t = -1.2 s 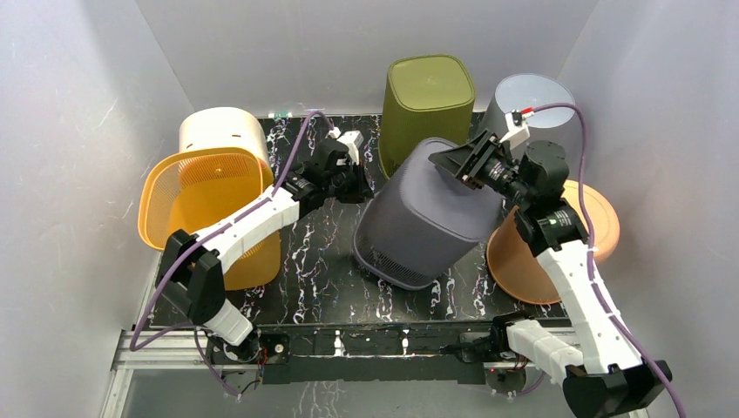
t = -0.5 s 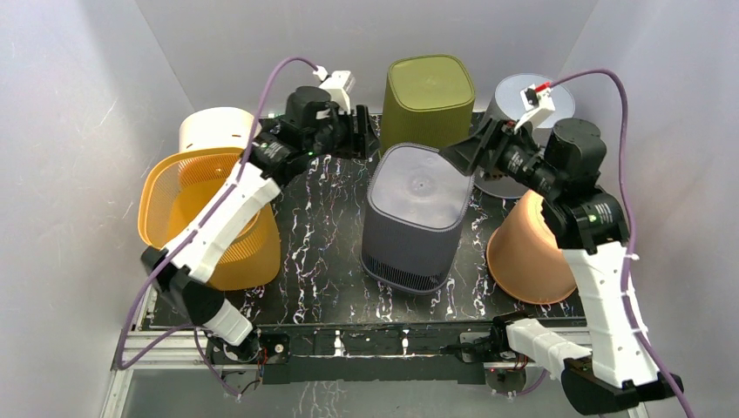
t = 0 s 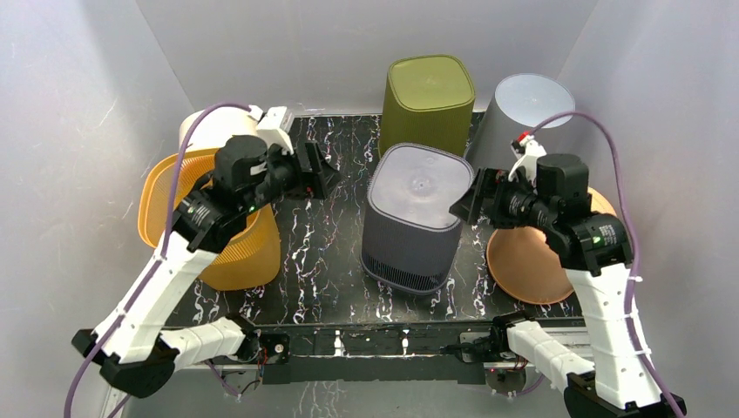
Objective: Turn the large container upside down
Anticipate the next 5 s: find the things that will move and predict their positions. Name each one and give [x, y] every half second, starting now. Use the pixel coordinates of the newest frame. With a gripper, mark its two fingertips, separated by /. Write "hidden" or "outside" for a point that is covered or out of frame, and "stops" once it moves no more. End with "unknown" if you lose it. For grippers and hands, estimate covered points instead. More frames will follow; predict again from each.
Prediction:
dark gray square bin: [416, 218] [383, 204] [334, 189] [334, 189] [331, 173] [326, 138] [327, 135] [328, 132] [331, 127] stops
yellow-orange slatted bin: [215, 218] [215, 218] [215, 218] [215, 218] [215, 218] [215, 218] [223, 215] [273, 205] [344, 203] [363, 228] [376, 245]
robot's left gripper: [315, 172]/[344, 174] [302, 153]/[337, 153] [253, 147]/[295, 143] [229, 162]/[274, 157] [222, 166]/[268, 162] [237, 192]/[281, 190] [262, 205]/[284, 207] [323, 183]/[323, 183] [374, 189]/[374, 189] [334, 217]/[345, 212] [307, 211]/[329, 208]
robot's right gripper: [451, 208]/[481, 210] [412, 199]/[424, 211] [362, 188]/[378, 198] [368, 228]/[384, 240] [301, 195]/[319, 206] [323, 169]/[340, 180] [359, 195]/[380, 202] [393, 176]/[420, 184] [446, 152]/[481, 163] [440, 164]/[474, 172] [429, 206]/[460, 216]

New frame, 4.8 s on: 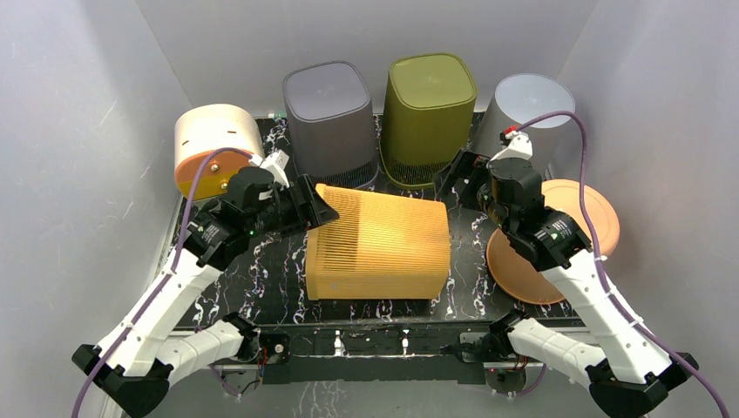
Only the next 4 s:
yellow-orange slatted bin: [376, 245] [376, 245] [371, 249] [368, 241] [380, 213] [384, 200] stops
robot's left gripper: [317, 222]/[338, 215] [305, 220]/[321, 219] [308, 232]/[315, 232] [307, 222]/[317, 221] [311, 204]/[322, 203] [327, 221]/[337, 220] [319, 223]/[335, 223] [276, 205]/[311, 197] [255, 129]/[296, 119]
robot's right gripper: [435, 176]/[469, 185] [428, 224]/[454, 236] [415, 233]/[439, 247] [413, 208]/[436, 221] [408, 167]/[432, 177] [376, 157]/[391, 164] [405, 150]/[434, 155] [455, 144]/[495, 153] [464, 68]/[503, 82]

